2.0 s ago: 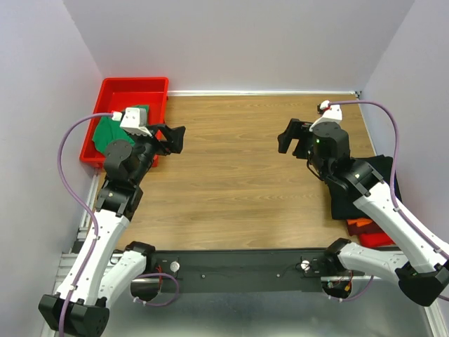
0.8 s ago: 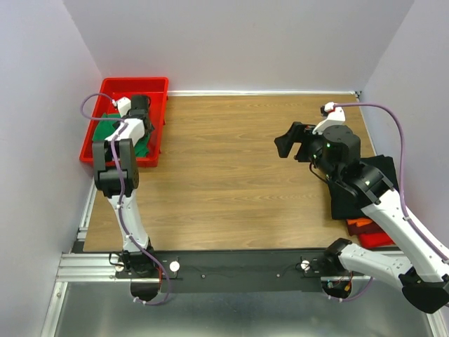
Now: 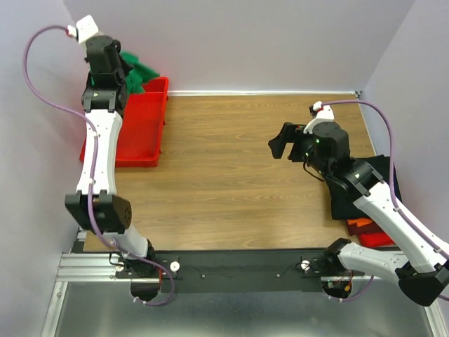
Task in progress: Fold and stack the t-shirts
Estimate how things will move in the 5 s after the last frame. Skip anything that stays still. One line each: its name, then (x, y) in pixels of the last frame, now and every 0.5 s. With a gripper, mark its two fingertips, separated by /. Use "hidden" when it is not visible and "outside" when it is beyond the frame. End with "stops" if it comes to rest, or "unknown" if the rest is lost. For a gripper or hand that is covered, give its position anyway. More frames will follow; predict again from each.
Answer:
green t-shirt: (132, 74) (237, 112) (262, 142) (262, 142) (262, 142) (262, 142) (263, 141) (265, 140) (267, 140) (268, 139) (271, 137)
robot's left gripper: (117, 60)/(117, 60) (219, 100)/(227, 99) (216, 139)/(224, 138) (227, 151)/(232, 150) (238, 162)/(244, 161) (235, 160)/(235, 160) (216, 136)/(216, 136) (231, 154)/(234, 154) (235, 157)/(239, 157) (239, 157)/(239, 157) (199, 112)/(199, 112)
robot's right gripper: (271, 142)/(294, 142) (271, 141)/(295, 142) (261, 154)/(283, 155) (256, 139)/(272, 141) (272, 139)/(287, 143) (279, 145)/(280, 145) (287, 126)/(287, 126) (296, 114)/(296, 114) (297, 119)/(297, 119) (297, 119)/(297, 119) (314, 92)/(314, 92)

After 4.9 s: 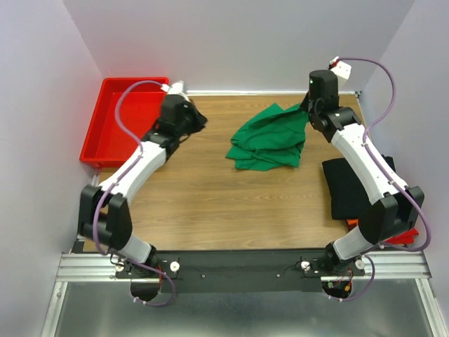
green t-shirt: (271, 138) (274, 136) (276, 136) (276, 136) (263, 135) (234, 130) (240, 121) (235, 72) (243, 111) (243, 143) (241, 143)
robot's left gripper: (208, 120)/(208, 120) (228, 145)/(232, 145) (247, 166)/(254, 166) (254, 168)/(254, 168) (216, 131)/(216, 131) (152, 97)/(152, 97) (161, 66)/(161, 66) outside (169, 133)/(169, 133) (166, 161)/(169, 159) (161, 167)/(162, 165)
robot's right gripper: (311, 99)/(311, 99) (314, 92)/(314, 92) (311, 102)/(311, 102) (311, 103)/(311, 103) (316, 100)/(316, 100) (336, 86)/(336, 86) (328, 45)/(328, 45) (349, 0)/(349, 0) (312, 134)/(312, 134) (300, 171)/(312, 181) (290, 183)/(301, 190)

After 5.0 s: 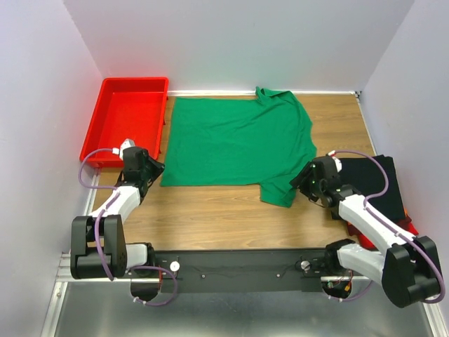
robot's left gripper: (161, 166)/(162, 164) (159, 176)/(162, 173) (159, 182)/(161, 179) (161, 181)/(162, 180) (160, 178)/(160, 178) (157, 177)/(157, 177) (161, 162)/(161, 162) (167, 145)/(167, 145) (169, 142)/(169, 142) (169, 138)/(169, 138) (169, 135)/(169, 135)
robot's right gripper: (292, 182)/(303, 190) (283, 187)/(296, 193) (286, 194)/(294, 197) (293, 197)/(293, 197) (299, 197)/(299, 197) (305, 195)/(305, 195) (299, 182)/(299, 182) (301, 151)/(301, 151) (307, 143)/(307, 143) (308, 144)/(308, 144) (309, 140)/(309, 140)

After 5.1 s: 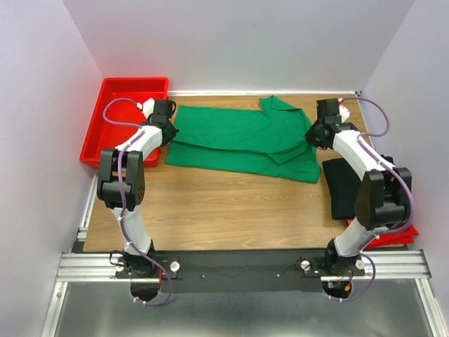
robot's left gripper: (169, 135)/(169, 135) (170, 137)/(170, 137) (171, 135)/(173, 134) (178, 133)/(180, 131) (203, 144)/(203, 144) (204, 144)/(204, 143) (205, 145)/(205, 145) (205, 146)/(205, 146) (209, 148)/(209, 148) stops
robot's right gripper: (309, 140)/(309, 140) (308, 140)/(308, 140) (305, 137)/(309, 141) (293, 142)/(306, 151) (285, 158)/(295, 163) (283, 157)/(291, 161) (282, 155)/(288, 159) (283, 153)/(284, 153) (279, 142)/(280, 142) (275, 132)/(279, 135) (279, 139)/(286, 143)

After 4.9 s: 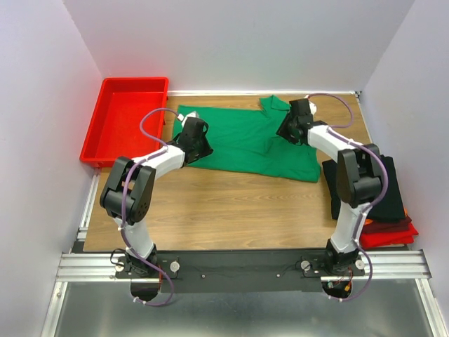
green t-shirt: (241, 140) (241, 141) (242, 142) (243, 156) (243, 169) stops
robot's left gripper: (211, 150)/(211, 150) (201, 154)/(201, 154) (197, 160)/(197, 160) (194, 179)/(194, 179) (194, 188)/(194, 188) (181, 134)/(182, 133) (176, 131)/(177, 131) stops
robot's right gripper: (277, 134)/(284, 138) (276, 158)/(284, 162) (276, 159)/(285, 164) (279, 173)/(291, 180) (284, 190)/(296, 198) (276, 124)/(288, 129) (271, 124)/(282, 127) (271, 131)/(279, 132) (270, 130)/(278, 131) (275, 130)/(275, 130) (276, 126)/(276, 126)

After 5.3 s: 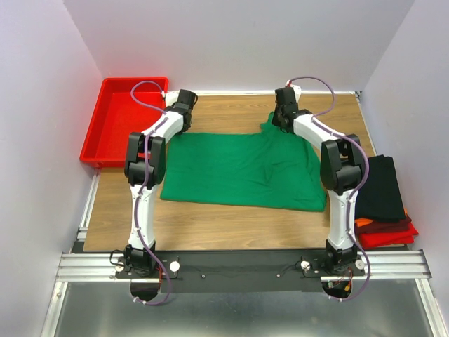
green t-shirt: (244, 168) (244, 167) (244, 166) (244, 166) (243, 168) (243, 172) (243, 176) stops
robot's left gripper: (173, 132)/(176, 131) (175, 133)/(175, 133) (175, 132)/(175, 132) (175, 130)/(175, 130) (174, 134)/(174, 134) (172, 137)/(172, 137) (170, 144)/(170, 144) (170, 150)/(170, 150) (170, 158)/(170, 158) stops
robot's right gripper: (278, 121)/(278, 121) (280, 118)/(280, 118) (282, 122)/(282, 122) (287, 123)/(287, 123) (297, 131)/(297, 131) (306, 142)/(306, 142) (309, 155)/(309, 155) (310, 164)/(310, 164) (311, 170)/(311, 170) (311, 175)/(311, 175) (306, 174)/(316, 180)

